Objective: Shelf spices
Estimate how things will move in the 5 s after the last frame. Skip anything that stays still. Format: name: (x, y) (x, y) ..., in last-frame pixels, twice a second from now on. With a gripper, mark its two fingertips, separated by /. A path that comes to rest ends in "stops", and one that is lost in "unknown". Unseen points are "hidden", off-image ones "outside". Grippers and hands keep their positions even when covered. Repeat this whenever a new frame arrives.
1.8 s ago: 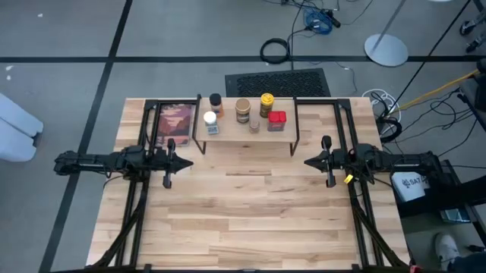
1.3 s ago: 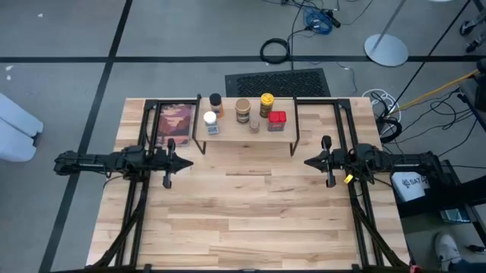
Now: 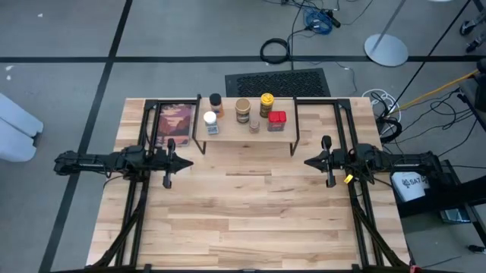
robot's right gripper: (304, 162)/(304, 161) (304, 162)/(304, 162) (304, 162)/(304, 162) (304, 162)/(304, 162) (304, 162)/(304, 162) (304, 162)/(304, 162) (304, 162)/(304, 162) (304, 161)/(304, 161) (304, 161)/(304, 161) (305, 160)/(305, 160) (314, 150)/(314, 150)

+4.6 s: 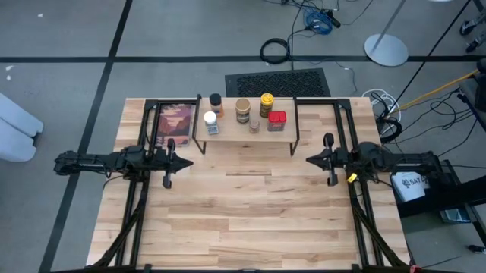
robot's left gripper: (194, 164)/(194, 164) (194, 165)/(194, 165) (194, 165)/(194, 165) (194, 164)/(194, 164) (193, 163)/(193, 163) (184, 146)/(184, 146) (190, 134)/(190, 134) (211, 161)/(211, 161) (210, 161)/(210, 161) (215, 155)/(215, 155) (224, 157)/(224, 157)
robot's right gripper: (306, 159)/(306, 159) (317, 145)/(317, 145) (319, 125)/(319, 125) (303, 135)/(303, 135) (302, 134)/(302, 134) (302, 137)/(302, 137) (302, 140)/(302, 140) (296, 144)/(296, 144) (293, 143)/(293, 143) (289, 146)/(289, 146) (284, 149)/(284, 149)

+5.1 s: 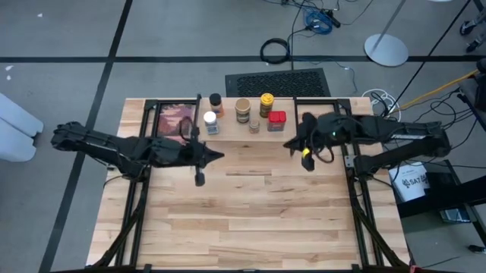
spice container with red lid: (276, 121) (276, 121) (276, 121) (276, 121) (276, 121) (276, 121) (277, 123) (278, 128) (281, 139) (292, 164) (292, 183)
robot's left gripper: (224, 154)/(224, 154) (217, 147)/(217, 147) (213, 147)/(213, 147) stops
robot's right gripper: (284, 144)/(284, 144) (282, 106)/(283, 101) (282, 116)/(284, 104) (278, 126)/(279, 109) (279, 125)/(280, 109) (277, 128)/(278, 114) (280, 126)/(280, 117) (282, 131)/(283, 122) (286, 144)/(286, 133) (300, 172)/(300, 160) (295, 192)/(297, 180)

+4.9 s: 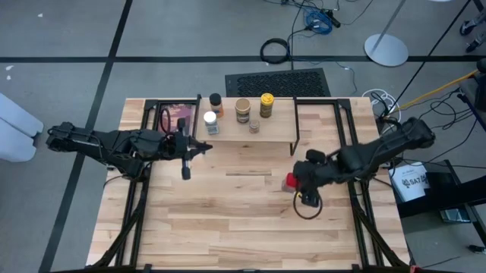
robot's left gripper: (213, 146)/(213, 146) (211, 141)/(212, 142) (209, 129)/(212, 137) (210, 131)/(212, 138) (211, 131)/(212, 139) (202, 125)/(204, 132) (202, 114)/(205, 128) (208, 115)/(212, 128) (205, 110)/(208, 123) (203, 107)/(209, 123) (208, 110)/(213, 128)
robot's right gripper: (297, 189)/(298, 177) (295, 191)/(297, 181) (296, 192)/(298, 181) (296, 192)/(298, 181) (296, 195)/(299, 180) (293, 194)/(295, 178) (285, 181)/(288, 163) stops

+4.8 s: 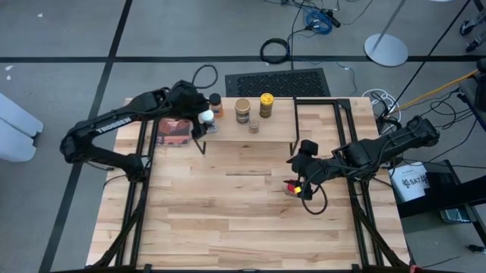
spice jar with white lid: (209, 121) (208, 122) (209, 122) (209, 122) (207, 124) (203, 143) (201, 178) (204, 191) (207, 188) (210, 186) (214, 182)
robot's left gripper: (206, 108)/(212, 126) (208, 110)/(213, 128) (208, 112)/(212, 127) (208, 114)/(211, 124) (206, 117)/(209, 126) (203, 135)/(205, 145) (204, 171)/(205, 181) (204, 183)/(206, 194) (204, 180)/(206, 190) (211, 177)/(213, 187) (215, 175)/(217, 185)

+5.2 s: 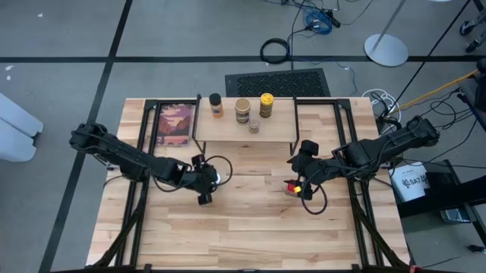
robot's left gripper: (215, 174)/(217, 185) (215, 173)/(217, 188) (214, 170)/(217, 189) (216, 171)/(219, 190) (214, 139)/(221, 160) (206, 101)/(216, 122) (209, 90)/(214, 109) (214, 90)/(219, 107) (216, 93)/(220, 108) (217, 97)/(220, 106) (217, 111)/(218, 121)
robot's right gripper: (285, 180)/(287, 163) (285, 180)/(287, 163) (285, 180)/(287, 163) (285, 180)/(287, 163) (285, 180)/(287, 163) (285, 180)/(287, 163) (285, 180)/(287, 163) (285, 180)/(287, 163) (285, 179)/(287, 161) (283, 175)/(286, 157) (261, 163)/(267, 143)

